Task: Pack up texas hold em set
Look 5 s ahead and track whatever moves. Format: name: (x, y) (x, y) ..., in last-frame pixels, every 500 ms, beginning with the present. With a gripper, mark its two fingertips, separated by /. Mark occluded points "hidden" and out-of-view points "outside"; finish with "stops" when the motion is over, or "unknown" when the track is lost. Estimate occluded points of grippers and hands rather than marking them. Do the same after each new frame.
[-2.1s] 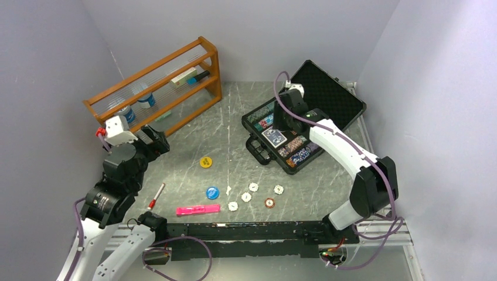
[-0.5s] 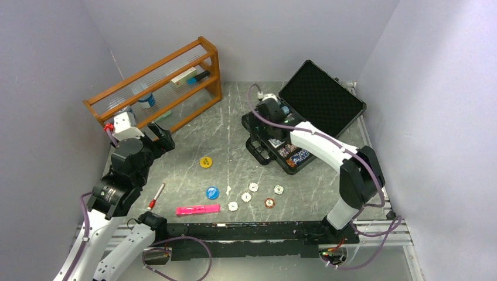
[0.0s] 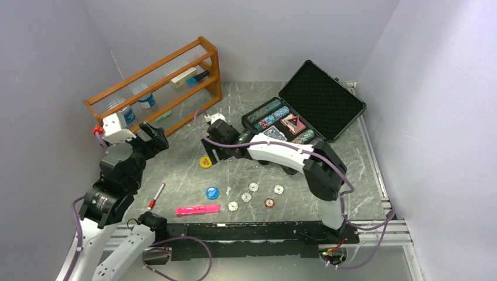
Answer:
yellow round button: (206, 162) (206, 162) hidden (207, 164) (207, 164) (210, 157) hidden (293, 120) stops
robot's right gripper: (212, 158)/(228, 149) (202, 165)/(214, 157) (202, 167)/(213, 160) (200, 165)/(211, 159) (202, 165)/(211, 159) (205, 156)/(215, 150) (261, 118)/(273, 117) (288, 116)/(300, 117) (290, 120)/(301, 122) (286, 117)/(302, 119) (260, 120)/(277, 118)

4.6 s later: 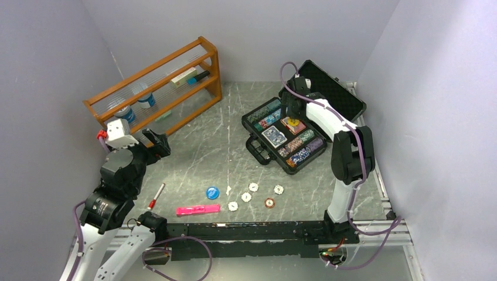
blue round button: (212, 193) (212, 193) (212, 193) hidden hidden (212, 194) hidden hidden (275, 138) stops
robot's left gripper: (141, 142)/(165, 134) (144, 140)/(167, 132) (135, 136)/(160, 126) (128, 135)/(154, 124) (128, 135)/(154, 125) (128, 135)/(154, 125) (129, 136)/(154, 126) (136, 136)/(161, 127) (146, 136)/(169, 128) stops
robot's right gripper: (286, 116)/(302, 118) (248, 130)/(264, 127) (215, 191)/(229, 179) (209, 200)/(220, 189) (208, 199)/(218, 189) (208, 198)/(216, 190) (211, 190)/(219, 182) (243, 139)/(254, 136) (272, 136)/(282, 136) stops

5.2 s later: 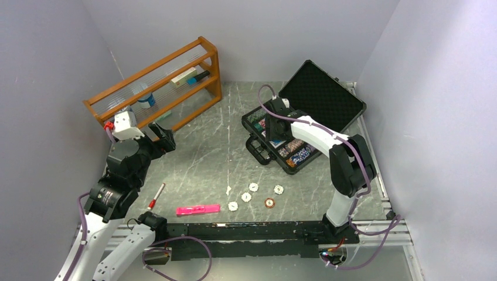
red poker chip: (269, 203) (269, 203) (269, 203) (269, 203) (269, 203) (269, 203) (269, 203) (269, 203) hidden (253, 153) (248, 155)
robot's left gripper: (147, 138)/(171, 130) (147, 139)/(171, 131) (153, 136)/(176, 129) (158, 138)/(180, 132) (161, 140)/(183, 135) (161, 140)/(183, 135) (161, 141)/(183, 136) (160, 141)/(183, 135) (181, 144)/(201, 146) (213, 166)/(224, 168) (235, 163)/(244, 167)
robot's right gripper: (271, 139)/(283, 139) (266, 137)/(284, 136) (262, 144)/(280, 142) (261, 186)/(275, 182) (265, 200)/(278, 197) (264, 205)/(277, 202) (264, 205)/(275, 201) (264, 205)/(272, 202) (255, 186)/(264, 184) (251, 158)/(259, 160) (244, 152)/(251, 157)

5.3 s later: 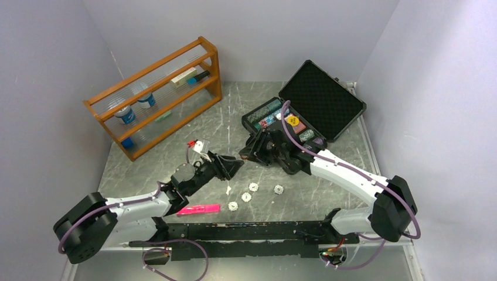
red poker chip: (244, 157) (243, 156) (245, 147) (247, 151) (250, 151) (252, 151) (253, 151) hidden hidden hidden hidden
robot's left gripper: (235, 157)/(243, 161) (240, 154)/(242, 155) (244, 149)/(245, 149) (247, 153)/(247, 153) (247, 160)/(247, 160) (246, 156)/(249, 162) (216, 147)/(233, 152) (209, 146)/(229, 151) (206, 144)/(226, 148) stops
robot's right gripper: (241, 152)/(248, 157) (239, 152)/(245, 157) (249, 138)/(262, 143) (250, 150)/(254, 146) (250, 157)/(251, 155) (248, 154)/(248, 154) (266, 150)/(266, 150) (285, 160)/(285, 160) (291, 159)/(291, 159) (286, 160)/(286, 160) (291, 159)/(291, 159)

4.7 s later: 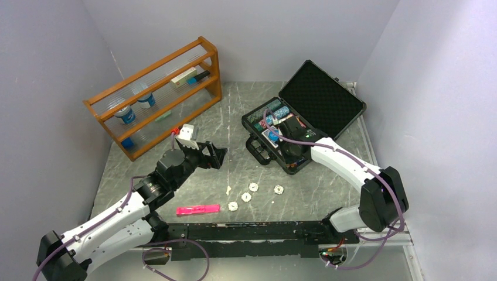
robot's right gripper: (288, 161)/(288, 161) (291, 159)/(293, 158) (289, 160)/(294, 158) (287, 160)/(296, 158) (286, 159)/(295, 159) (288, 159)/(290, 159) (288, 159)/(288, 159) (286, 162)/(286, 162) (292, 162)/(292, 162) (291, 162)/(298, 160) (277, 156)/(288, 154)

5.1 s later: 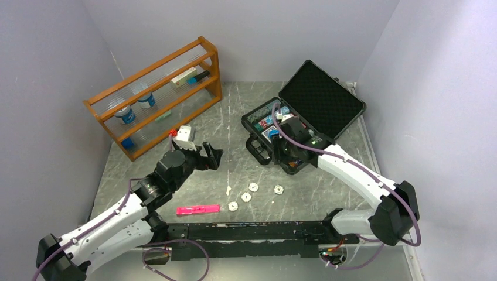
white poker chip: (279, 189) (279, 189) (279, 189) (279, 189) (274, 183) (252, 171) (247, 166) (244, 162) (247, 151) (247, 148) (251, 141)
robot's left gripper: (201, 147)/(221, 150) (201, 149)/(222, 152) (201, 149)/(222, 151) (201, 149)/(222, 151) (211, 155)/(230, 160) (231, 168)/(244, 171) (238, 165)/(246, 167) (243, 162)/(243, 162) (245, 152)/(245, 152) (245, 150)/(245, 150) (240, 151)/(243, 152)
robot's right gripper: (273, 160)/(283, 158) (271, 186)/(286, 182) (273, 190)/(284, 188) (275, 190)/(283, 188) (270, 182)/(278, 182) (249, 168)/(256, 171) (244, 160)/(250, 165) (243, 157)/(249, 163) (247, 151)/(256, 151) (248, 152)/(249, 151) (251, 145)/(251, 145)

